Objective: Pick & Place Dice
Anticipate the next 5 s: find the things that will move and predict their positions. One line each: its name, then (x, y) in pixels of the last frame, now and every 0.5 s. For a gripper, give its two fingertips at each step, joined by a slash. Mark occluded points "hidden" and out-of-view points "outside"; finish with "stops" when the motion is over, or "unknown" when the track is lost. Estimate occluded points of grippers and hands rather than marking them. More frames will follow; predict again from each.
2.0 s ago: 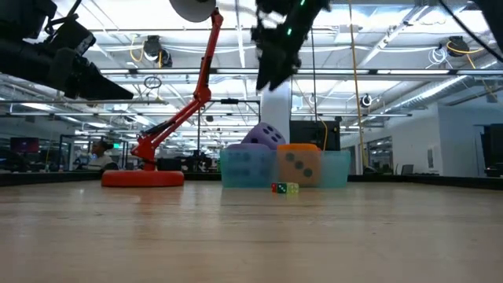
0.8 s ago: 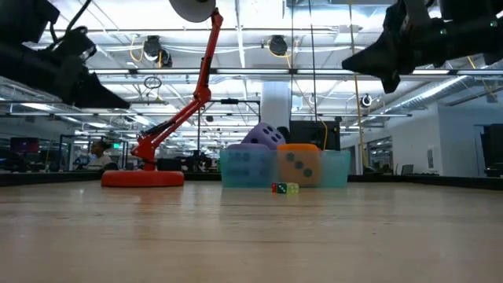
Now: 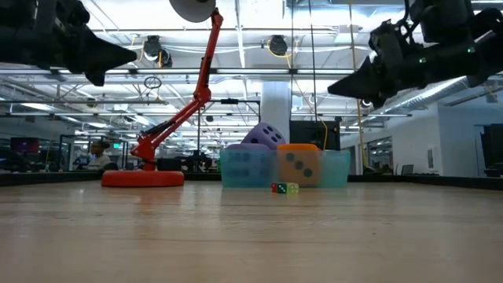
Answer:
small lime die: (292, 188) (292, 188) (292, 188) (292, 188) (292, 188) (292, 188) (292, 188) (292, 188) (293, 188) (302, 188) (312, 189)
robot's left gripper: (136, 59)/(136, 58) (136, 70)/(135, 69) (136, 73)/(135, 72) stops
robot's right gripper: (323, 95)/(323, 95) (299, 104)/(299, 104) (290, 152)/(290, 152) (286, 165)/(286, 165) (286, 164)/(286, 164) (263, 161)/(263, 161) (276, 166)/(276, 166) (276, 180)/(276, 180) (282, 191)/(282, 191) (292, 198)/(292, 198) (307, 189)/(307, 189)

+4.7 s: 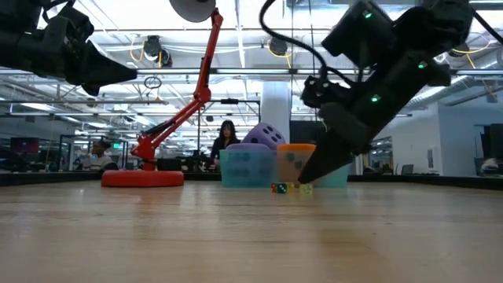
small lime die: (306, 189) (317, 190) (328, 191) (328, 191) (327, 191) (327, 191) (326, 191) hidden hidden hidden hidden
robot's right gripper: (302, 199)/(302, 199) (307, 189)/(307, 189) (302, 180)/(303, 178) (325, 206)/(323, 197) (326, 197)/(323, 193) (317, 213)/(314, 206) (315, 211)/(315, 208) (307, 150)/(306, 149) (326, 124)/(328, 124) (323, 144)/(326, 143) (314, 116)/(320, 117)

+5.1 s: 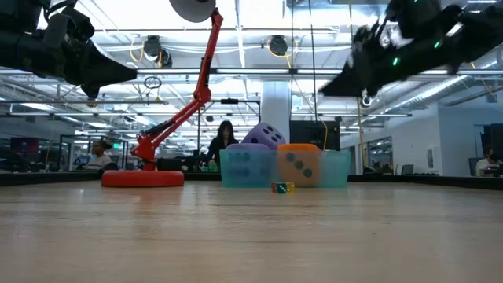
small yellow die: (288, 187) (288, 187) (288, 187) (288, 187) (288, 187) (292, 187) (299, 187) stops
small red die: (276, 188) (276, 188) (276, 188) (276, 188) (276, 188) (278, 188) (281, 188) (287, 190) (289, 190) stops
small green die: (281, 188) (281, 188) (281, 188) (281, 188) (281, 188) (283, 188) (286, 189) (299, 190) stops
robot's right gripper: (316, 91)/(321, 93) (333, 58)/(333, 59) (306, 100)/(306, 101) (269, 118)/(269, 118) (247, 157)/(247, 157) (259, 180)/(259, 180) (266, 190)/(266, 190) (271, 197)/(271, 197) (260, 152)/(261, 152) (276, 135)/(282, 135) (294, 164)/(301, 164)

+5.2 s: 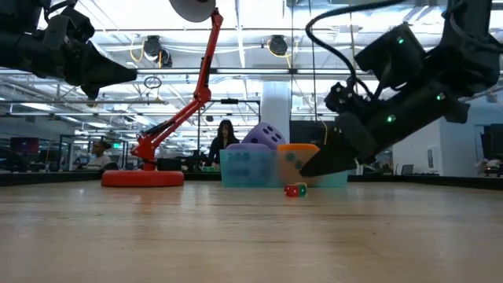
small yellow die: (301, 187) hidden hidden hidden hidden hidden (362, 86) (359, 80) (355, 74) hidden hidden
robot's right gripper: (291, 180)/(299, 179) (287, 197)/(294, 194) (289, 204)/(295, 201) (293, 205)/(294, 204) (292, 146)/(293, 146) (319, 85)/(319, 87) (346, 81)/(346, 83) (352, 91)/(352, 93) (328, 86)/(329, 88) (313, 143)/(315, 143) (311, 158)/(318, 156)

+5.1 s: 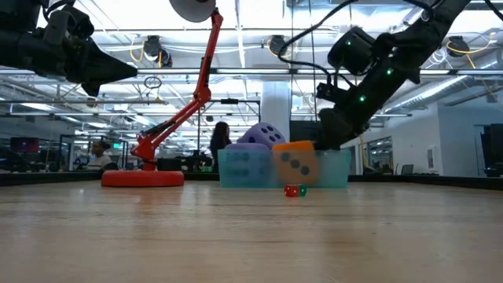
robot's left gripper: (137, 74)/(137, 73) (137, 74)/(137, 73) (137, 74)/(137, 73) (137, 74)/(137, 73) (140, 77)/(139, 76) (168, 66)/(168, 65) (226, 60)/(226, 60) (187, 50)/(187, 50) (162, 77)/(162, 77) (152, 66)/(152, 66) (150, 72)/(150, 71)
robot's right gripper: (309, 153)/(317, 151) (313, 150)/(316, 143) (311, 147)/(313, 145) (309, 148)/(313, 144) (312, 154)/(317, 149) (307, 136)/(314, 130) (300, 124)/(305, 121) (310, 112)/(318, 113) (318, 98)/(321, 100) (327, 87)/(327, 87) (337, 67)/(337, 67)

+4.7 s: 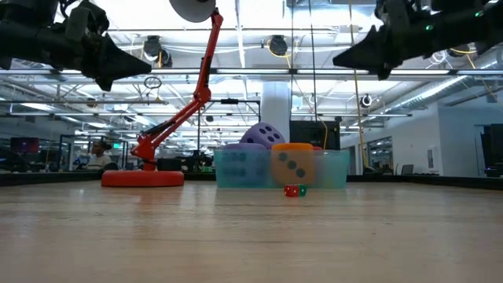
small red die: (292, 190) (292, 190) (292, 190) (292, 190) (289, 188) (280, 197) stops
small green die: (300, 190) (300, 190) (300, 190) (300, 190) (307, 189) (327, 188) (376, 190) stops
robot's right gripper: (330, 66)/(330, 66) (337, 69)/(337, 69) (316, 118)/(316, 118) (266, 156)/(266, 156) (276, 193)/(276, 193) (301, 200)/(301, 200) (315, 158)/(315, 158) (354, 176)/(355, 176) (365, 199)/(364, 193) (356, 199)/(355, 196) (354, 197)/(354, 195)

